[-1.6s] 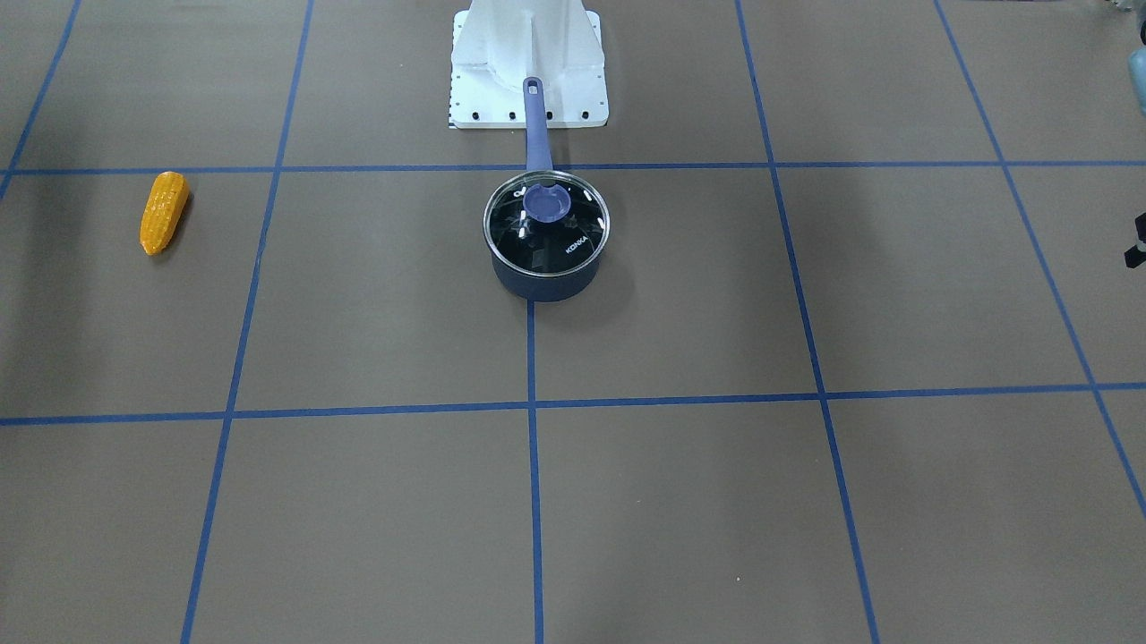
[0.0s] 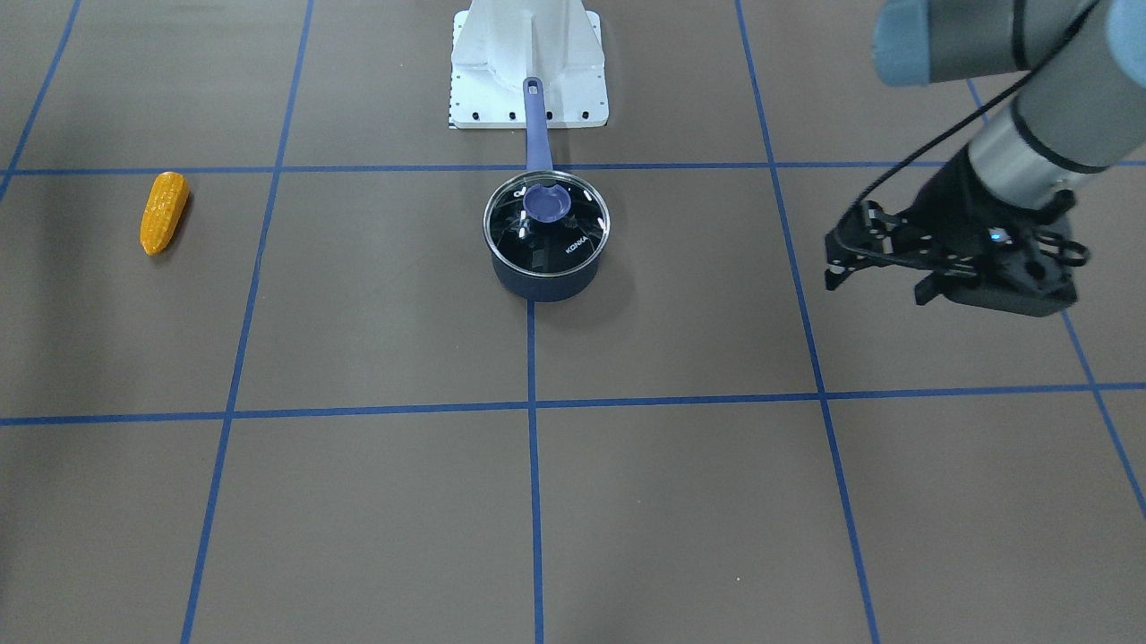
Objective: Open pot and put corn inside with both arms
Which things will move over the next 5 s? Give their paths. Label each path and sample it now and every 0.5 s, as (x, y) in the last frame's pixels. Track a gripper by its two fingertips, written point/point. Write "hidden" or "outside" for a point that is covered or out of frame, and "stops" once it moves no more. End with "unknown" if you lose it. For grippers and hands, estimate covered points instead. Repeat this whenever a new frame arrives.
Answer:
robot's left gripper: (916, 299)/(833, 285) (704, 254)/(625, 244) (610, 219)/(536, 207) (586, 218)/(516, 207) (583, 219)/(517, 209) (574, 213)/(513, 202) (568, 217)/(514, 207) (565, 218)/(518, 210) (565, 220)/(520, 212) (563, 217)/(518, 209) (584, 220)/(536, 210)
robot's right gripper: outside outside outside (50, 197)/outside (96, 192)/(27, 198) (112, 192)/(43, 199) (129, 195)/(61, 203) (153, 197)/(86, 206) (162, 197)/(95, 207) (168, 197)/(103, 207) (196, 211)/(132, 221)

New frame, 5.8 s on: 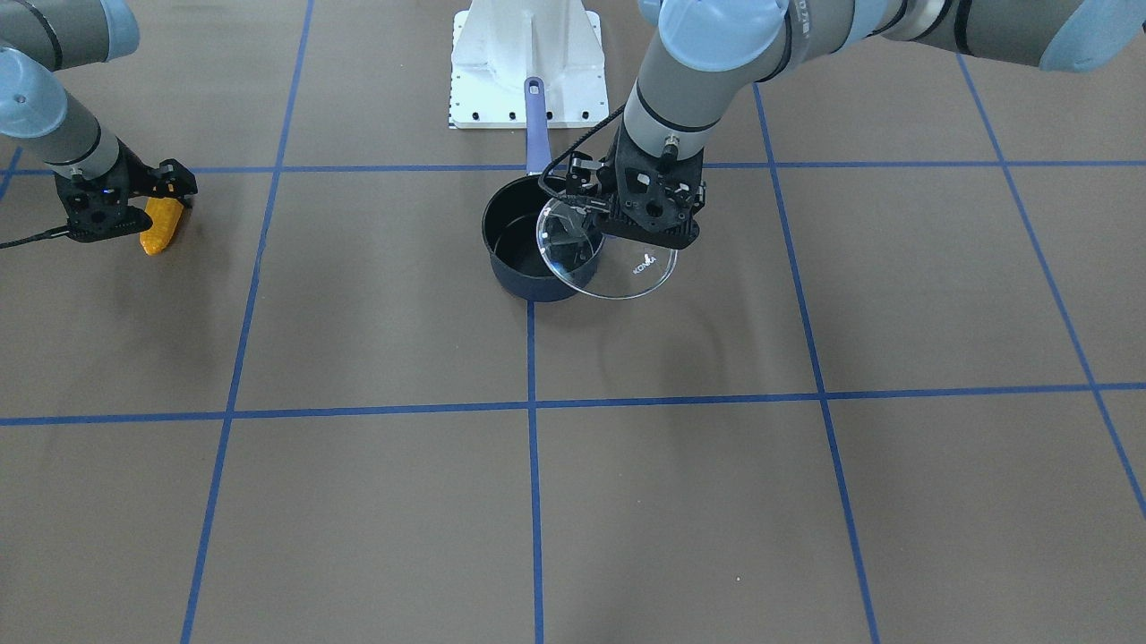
yellow corn cob: (165, 213) (165, 213) (178, 212) (210, 209) (318, 196) (425, 182) (469, 181) (509, 181) (529, 198) (539, 224) (544, 240)
glass lid with blue knob: (607, 238) (634, 247) (688, 259) (747, 270) (808, 280) (864, 291) (870, 302) (873, 314) stops
robot's left gripper: (638, 236)/(588, 224) (662, 245)/(612, 234) (722, 258)/(672, 244) (774, 270)/(726, 254) (839, 286)/(792, 269) (895, 292)/(850, 275) (913, 311)/(870, 294) (925, 315)/(875, 296) (949, 321)/(884, 298) (963, 324)/(896, 301) (980, 332)/(910, 309)
robot's right gripper: (187, 203)/(126, 215) (190, 205)/(138, 216) (190, 204)/(163, 211) (222, 207)/(194, 215) (329, 201)/(298, 208) (442, 170)/(412, 180) (520, 159)/(491, 171) (534, 163)/(507, 173) (543, 191)/(517, 202) (553, 188)/(509, 206) (469, 209)/(403, 231)

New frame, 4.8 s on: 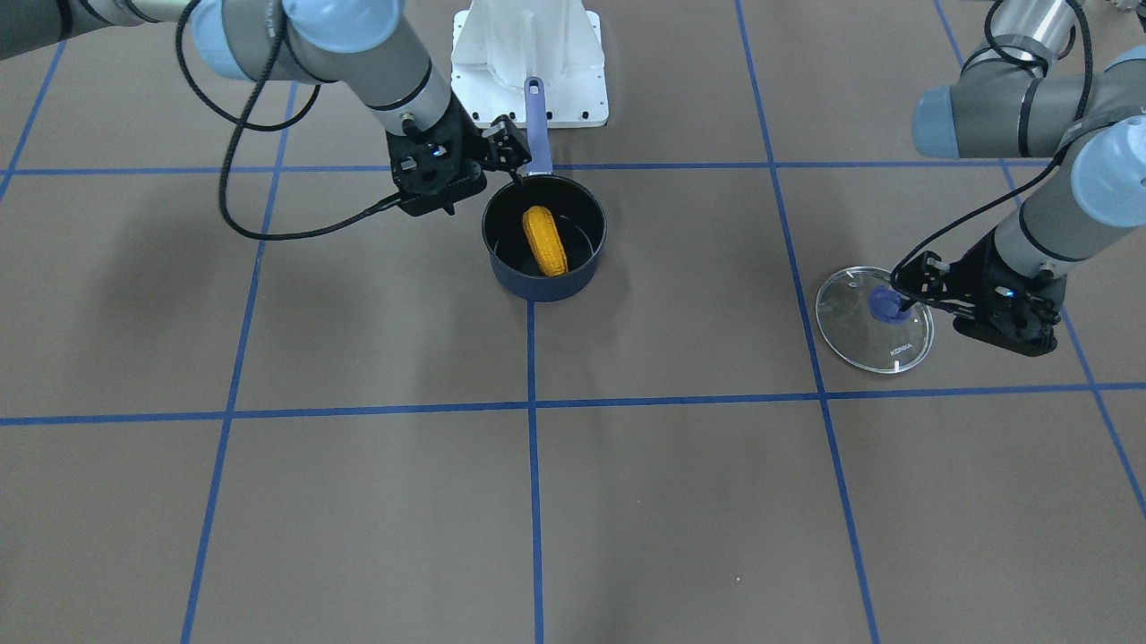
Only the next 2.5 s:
robot's left gripper: (974, 329)/(905, 306) (1003, 330)/(933, 303) (1125, 302)/(1054, 273) outside/(1107, 242) outside/(1114, 229) outside/(1116, 227)
robot's right gripper: (519, 186)/(457, 210) (343, 272)/(267, 293) (134, 334)/(43, 344) outside outside outside

